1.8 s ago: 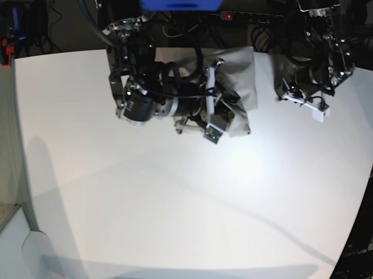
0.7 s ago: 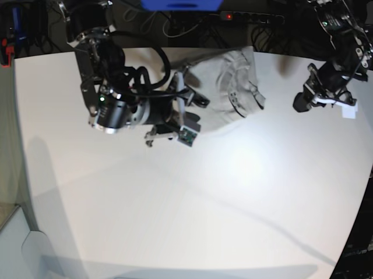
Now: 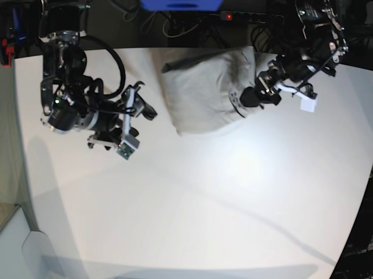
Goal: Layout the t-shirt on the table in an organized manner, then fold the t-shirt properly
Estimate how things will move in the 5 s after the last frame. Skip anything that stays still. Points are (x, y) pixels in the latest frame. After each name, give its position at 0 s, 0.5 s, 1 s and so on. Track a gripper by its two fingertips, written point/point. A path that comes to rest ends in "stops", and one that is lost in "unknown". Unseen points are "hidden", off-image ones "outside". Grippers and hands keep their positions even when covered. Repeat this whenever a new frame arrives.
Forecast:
light grey t-shirt: (210, 93) (207, 94) (195, 101) (183, 108) (171, 115) (166, 122) (163, 123) (162, 124) (164, 124) (166, 126) (167, 128)
robot's left gripper: (259, 89)/(245, 103) (249, 87)/(228, 98) (231, 99)/(220, 104) (203, 118)/(198, 116) (198, 144)/(195, 140) (176, 144)/(174, 140) (167, 142)/(167, 138) (163, 145)/(164, 141) (160, 159)/(165, 141) (175, 192)/(176, 168) (265, 202)/(246, 184)
robot's right gripper: (154, 116)/(139, 132) (154, 116)/(139, 132) (154, 117)/(138, 133) (119, 137)/(102, 150) (96, 143)/(78, 155) (94, 142)/(76, 154) (95, 142)/(77, 154) (95, 142)/(77, 154) (94, 139)/(76, 151) (99, 138)/(81, 150) (145, 127)/(128, 141)

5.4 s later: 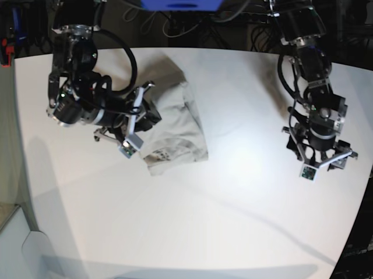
light grey t-shirt: (168, 128) (170, 125) (167, 126) (165, 126) (164, 125) (163, 124) (160, 124) (161, 125) (167, 126) stops
robot's left gripper: (324, 168)/(301, 159) (328, 167)/(305, 158) (327, 166)/(304, 157) (325, 149)/(301, 139) (307, 139)/(284, 131) (297, 141)/(273, 132) (275, 139)/(252, 130) (259, 142)/(250, 138) (275, 142)/(265, 140) (311, 141)/(302, 140) (352, 120)/(343, 120)
robot's right gripper: (159, 120)/(152, 126) (182, 94)/(176, 100) (172, 102)/(166, 107) (150, 136)/(144, 142) (146, 125)/(140, 129) (145, 128)/(138, 133) (102, 125)/(95, 128) (120, 100)/(113, 104) (134, 87)/(128, 91) (124, 93)/(117, 97) (121, 107)/(114, 111)

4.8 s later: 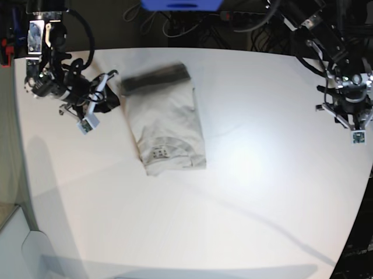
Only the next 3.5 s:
robot's left gripper: (353, 125)/(344, 126) (352, 115)/(343, 115) (356, 117)/(347, 117) (318, 80)/(318, 80) (266, 27)/(266, 27) (248, 19)/(248, 19) (246, 13)/(246, 13) (252, 19)/(252, 19)
robot's right gripper: (119, 104)/(112, 109) (139, 99)/(133, 104) (142, 93)/(135, 98) (100, 81)/(94, 84) (79, 38)/(78, 39) (96, 7)/(96, 8) outside outside

